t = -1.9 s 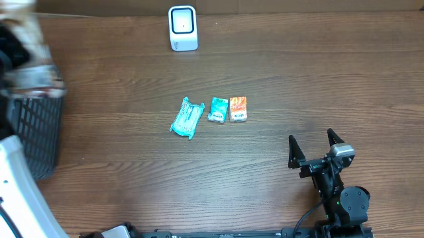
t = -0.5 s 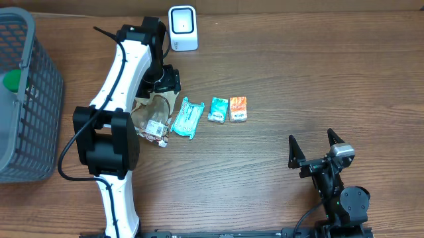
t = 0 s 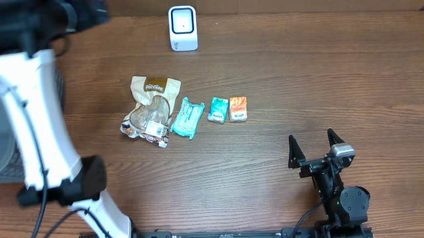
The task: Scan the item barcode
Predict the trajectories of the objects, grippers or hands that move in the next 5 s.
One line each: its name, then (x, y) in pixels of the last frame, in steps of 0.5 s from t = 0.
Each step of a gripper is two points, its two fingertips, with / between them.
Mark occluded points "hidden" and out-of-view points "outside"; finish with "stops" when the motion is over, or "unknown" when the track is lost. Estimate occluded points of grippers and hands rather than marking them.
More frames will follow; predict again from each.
jar with green lid: hidden (15, 82) (15, 82) (15, 82) (15, 82) hidden hidden hidden (30, 17) (142, 53) (219, 79)
robot's left gripper: (66, 21)/(104, 6) outside outside/(18, 61) outside/(24, 67) (6, 93)/(32, 73) (8, 95)/(33, 75) (13, 91)/(26, 81) (2, 76)/(16, 63) outside/(14, 21) (137, 50)/(158, 49) (210, 72)/(227, 75)

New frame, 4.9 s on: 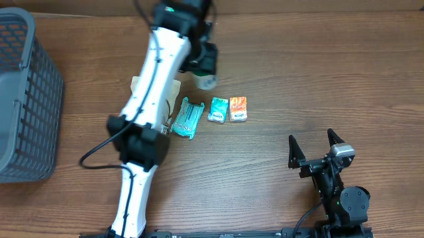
jar with green lid: (205, 76) (260, 89) (265, 100) (262, 98) (260, 96) (260, 96) (260, 96) (260, 96) (260, 96) hidden (260, 96)
robot's left gripper: (195, 69)/(212, 71) (252, 81)/(267, 87) (258, 95)/(273, 102) (247, 91)/(275, 103) (171, 41)/(209, 44) (81, 51)/(119, 44) (66, 53)/(106, 47) stops
robot's right gripper: (293, 137)/(327, 130) (293, 137)/(327, 130) (293, 137)/(327, 130) (293, 137)/(327, 130) (293, 137)/(327, 130) (293, 137)/(327, 130) (291, 138)/(324, 130) (276, 138)/(305, 124) (248, 115)/(273, 104) (189, 118)/(212, 105) (196, 114)/(210, 114)

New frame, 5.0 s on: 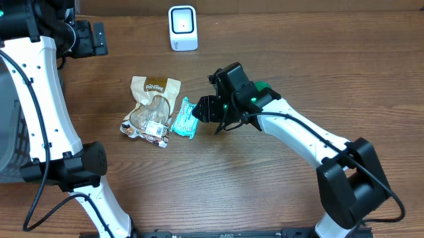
teal wipes packet: (187, 118) (187, 118) (186, 118) (186, 118) (185, 118) (185, 118) (185, 118) (184, 118) (194, 122) (200, 104) (190, 121)
robot's right gripper: (196, 114)/(210, 114) (192, 118)/(205, 121) (192, 118)/(202, 121) (196, 119)/(196, 119) (191, 109)/(200, 107) (172, 126)/(184, 121) (194, 111)/(207, 110) (188, 115)/(196, 115) (203, 116)/(203, 116) (214, 99)/(214, 99) (185, 124)/(190, 118)

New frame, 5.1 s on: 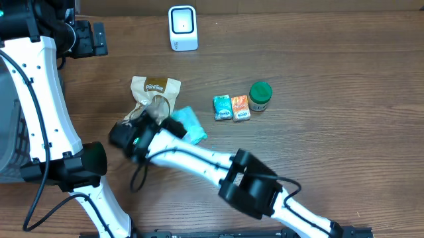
teal wipes packet: (187, 126) (186, 128) (186, 129) (186, 129) (183, 114) (180, 95) (185, 68) (193, 39) (192, 25) (190, 11) (192, 8)
robot's right gripper: (173, 138)/(183, 126) (174, 128)/(188, 117) (196, 120)/(204, 117) (187, 128)/(194, 125) (192, 131)/(194, 131) (186, 98)/(186, 98) (200, 67)/(200, 67) (194, 17)/(194, 17) outside (183, 2)/(183, 1) outside

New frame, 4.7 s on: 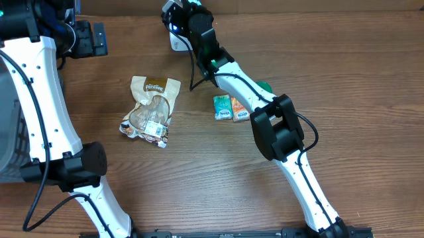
teal wipes packet: (190, 8) (194, 7) (197, 7) (289, 47) (317, 83) (311, 99) stops
robot's right gripper: (184, 1)/(184, 1) (180, 1)/(180, 1) outside (320, 48)/(320, 49) (323, 82)/(323, 82) (314, 100)/(327, 106) (294, 78)/(309, 83) (246, 85)/(264, 84) (248, 82)/(278, 76) (250, 98)/(274, 86) (256, 96)/(271, 91)

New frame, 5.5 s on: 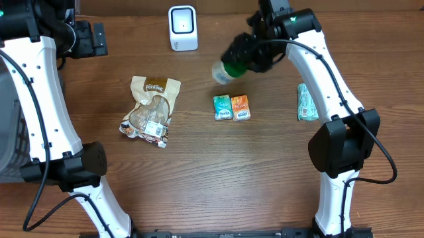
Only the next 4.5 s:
teal wipes packet: (310, 102) (310, 102) (310, 102) (310, 102) (310, 102) (310, 102) (310, 102) (310, 102) (310, 102) (328, 104)
jar with green lid: (229, 69) (204, 45) hidden (179, 5) (180, 6) (179, 4) (219, 39) (259, 74) (285, 97) (308, 98)
robot's right gripper: (226, 61)/(241, 67) (204, 37)/(219, 40) outside (175, 9)/(191, 0) (176, 9)/outside (175, 11)/outside (205, 17)/(225, 8) (277, 66)/(295, 69) (282, 86)/(299, 90) (301, 88)/(324, 96)

